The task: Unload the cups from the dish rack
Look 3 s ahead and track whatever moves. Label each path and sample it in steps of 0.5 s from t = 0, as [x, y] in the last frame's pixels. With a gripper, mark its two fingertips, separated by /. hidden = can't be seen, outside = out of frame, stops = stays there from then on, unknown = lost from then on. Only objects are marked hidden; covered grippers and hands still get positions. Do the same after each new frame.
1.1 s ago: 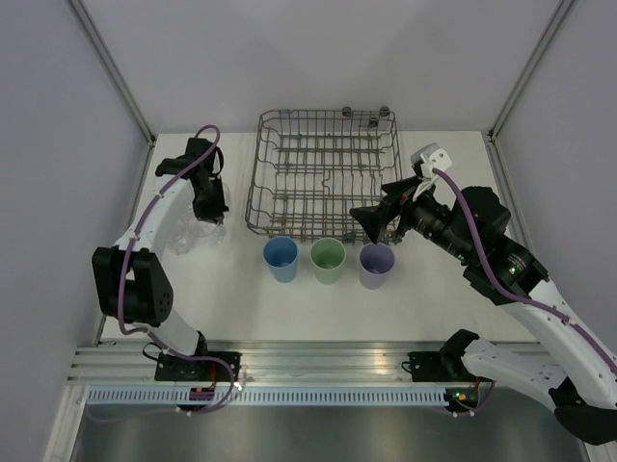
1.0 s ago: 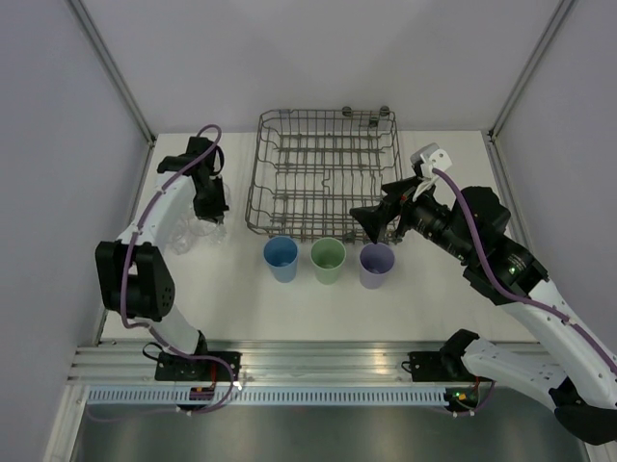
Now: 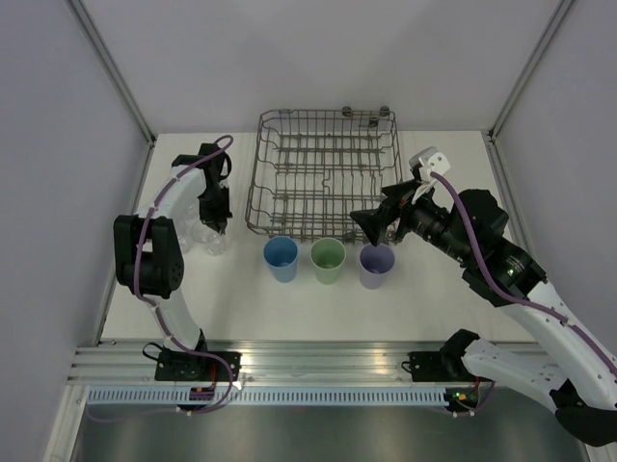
robot's left gripper: [222, 233]/[223, 233] [213, 232]/[229, 230] [189, 210]/[224, 205] [144, 234]/[186, 229] [128, 268]/[171, 264] [130, 271]/[173, 268] [132, 270]/[175, 268]
robot's right gripper: [353, 212]/[382, 189] [353, 213]/[383, 190] [372, 199]/[408, 184] [430, 206]/[475, 202] [476, 232]/[524, 233] [490, 242]/[538, 244] [487, 242]/[536, 244]

